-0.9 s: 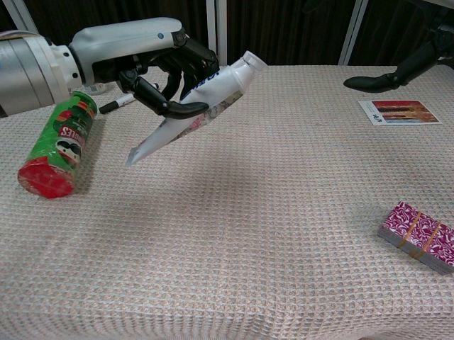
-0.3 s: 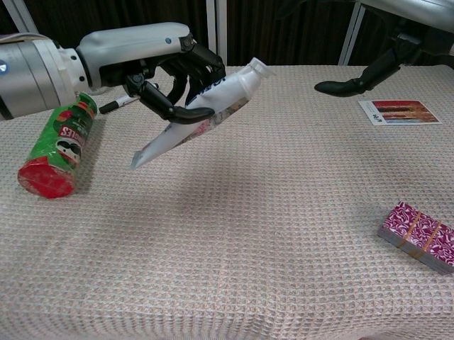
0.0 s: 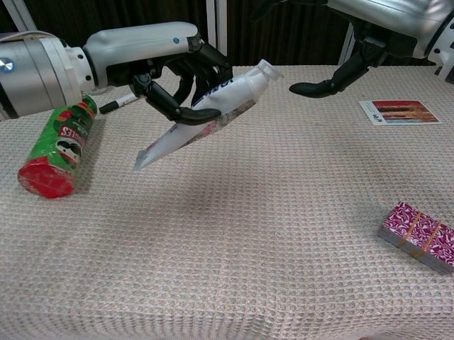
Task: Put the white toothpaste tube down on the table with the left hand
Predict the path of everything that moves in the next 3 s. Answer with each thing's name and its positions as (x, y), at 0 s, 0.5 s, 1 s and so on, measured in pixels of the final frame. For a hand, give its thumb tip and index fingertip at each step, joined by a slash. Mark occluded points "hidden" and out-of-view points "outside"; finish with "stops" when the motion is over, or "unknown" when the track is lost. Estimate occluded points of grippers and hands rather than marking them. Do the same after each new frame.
white toothpaste tube: (211, 113) (219, 118) (220, 130) (211, 129) (192, 126) (186, 136) (201, 149)
left robot hand: (220, 113)/(228, 81) (226, 118)/(235, 84) (230, 129)/(239, 91) (221, 132)/(226, 90) (200, 130)/(203, 90) (194, 135)/(207, 105) (196, 140)/(228, 115)
right robot hand: (290, 89)/(253, 18) (278, 79)/(240, 7) (262, 60)/(233, 2) (275, 52)/(248, 0) (333, 46)/(304, 0) (401, 41)/(376, 0) (426, 41)/(404, 0)

